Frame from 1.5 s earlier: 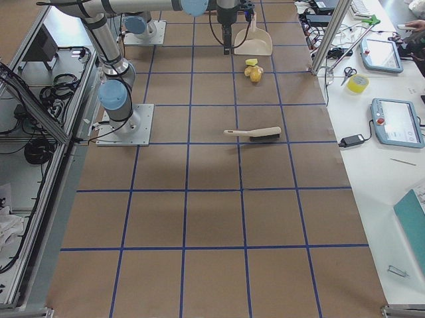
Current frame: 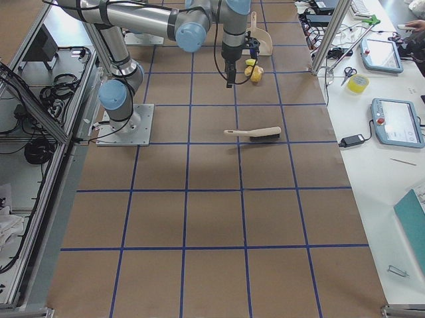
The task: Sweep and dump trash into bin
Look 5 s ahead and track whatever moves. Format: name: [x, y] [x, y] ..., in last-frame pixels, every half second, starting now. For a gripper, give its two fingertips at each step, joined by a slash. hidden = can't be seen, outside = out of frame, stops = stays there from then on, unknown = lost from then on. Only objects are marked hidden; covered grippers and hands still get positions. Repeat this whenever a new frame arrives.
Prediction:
robot's left gripper: [239, 3]/[238, 11] [247, 12]/[241, 20] [257, 16]/[246, 21] [261, 19]/[249, 21] [259, 22]/[246, 22] [258, 24]/[246, 23] [257, 25]/[247, 25] stops
robot's right gripper: [227, 73]/[229, 87] [231, 98]/[235, 113] [236, 113]/[243, 128] [238, 121]/[244, 136] [236, 125]/[240, 140] [236, 127]/[239, 141] [235, 129]/[237, 142] [235, 130]/[237, 141] [234, 131]/[235, 140] [234, 131]/[235, 139] [234, 132]/[234, 136]

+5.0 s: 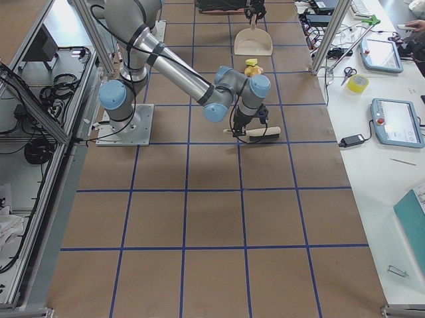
beige hand brush with black bristles: [255, 133] [256, 121] [256, 109] [252, 93] [247, 84] [246, 80] [246, 77] [247, 70] [248, 62] [247, 54] [246, 47]
yellow sponge piece: [251, 62] hidden hidden hidden [251, 62] [251, 61] [250, 61] [250, 57] [249, 51] [248, 46] [246, 41]
golden bread piece: [253, 70] [253, 70] [253, 70] [253, 70] [253, 70] [254, 70] [255, 69] [256, 64] [257, 57] [259, 52] [262, 47]
yellow potato-like lump: [256, 76] hidden hidden [256, 76] [256, 76] [256, 74] [256, 72] [257, 66] [257, 59] hidden hidden
robot's right gripper: [234, 132]/[234, 136] [234, 128]/[235, 133] [236, 108]/[236, 112] [232, 88]/[232, 92] [228, 78]/[227, 81] [225, 75]/[224, 78] [227, 72]/[226, 75] [227, 65]/[226, 68] [229, 57]/[228, 60] [230, 49]/[229, 52] [228, 42]/[227, 45]

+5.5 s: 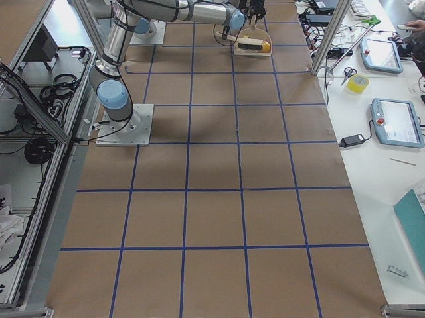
beige hand brush with black bristles: [243, 42] [251, 45] [258, 50] [261, 79] [264, 105] [263, 115] [263, 125] [262, 132] stops
beige dustpan: [253, 40] [254, 40] [254, 39] [256, 31] [258, 24] hidden hidden hidden hidden hidden hidden
yellow sponge piece: [246, 38] [246, 38] [246, 38] [247, 30] [248, 24] hidden hidden hidden hidden hidden hidden
golden bread piece: [262, 46] [262, 44] [262, 42] [265, 33] [267, 25] hidden hidden hidden hidden hidden hidden
yellow potato-like lump: hidden hidden [256, 43] [256, 35] [256, 28] hidden hidden hidden hidden hidden hidden
robot's left gripper: [255, 25]/[250, 25] [255, 26]/[250, 25] [256, 25]/[251, 25] [258, 22]/[253, 22] [255, 12]/[250, 13] outside outside outside outside outside outside
robot's right gripper: [226, 37]/[225, 40] [233, 37]/[232, 40] [239, 44]/[238, 47] [247, 66]/[246, 69] [241, 101]/[241, 105] [239, 117]/[240, 122] [241, 127]/[241, 131] [241, 128]/[241, 133] [240, 129]/[240, 133] [240, 129]/[241, 133] [243, 121]/[243, 136]

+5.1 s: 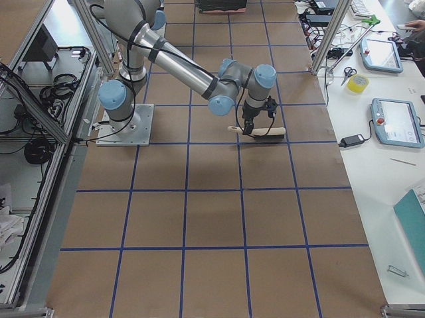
robot's left gripper: outside outside outside outside [257, 16]/[253, 15] [256, 22]/[251, 21] [256, 23]/[251, 22] [256, 23]/[251, 22] [258, 24]/[253, 24] [259, 19]/[248, 19] [250, 0]/[240, 2]
robot's right gripper: [244, 119]/[245, 134] [250, 100]/[250, 116] [253, 64]/[252, 78] [253, 47]/[252, 61] [250, 41]/[250, 54] [250, 42]/[249, 55] [249, 44]/[248, 57] [241, 51]/[240, 64] [236, 51]/[235, 64] stops

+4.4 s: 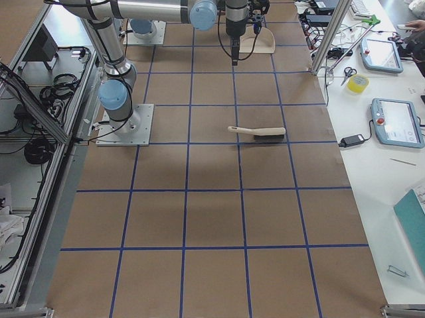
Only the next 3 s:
robot's left gripper: [259, 21]/[249, 20] [252, 4]/[241, 5] outside outside outside stops

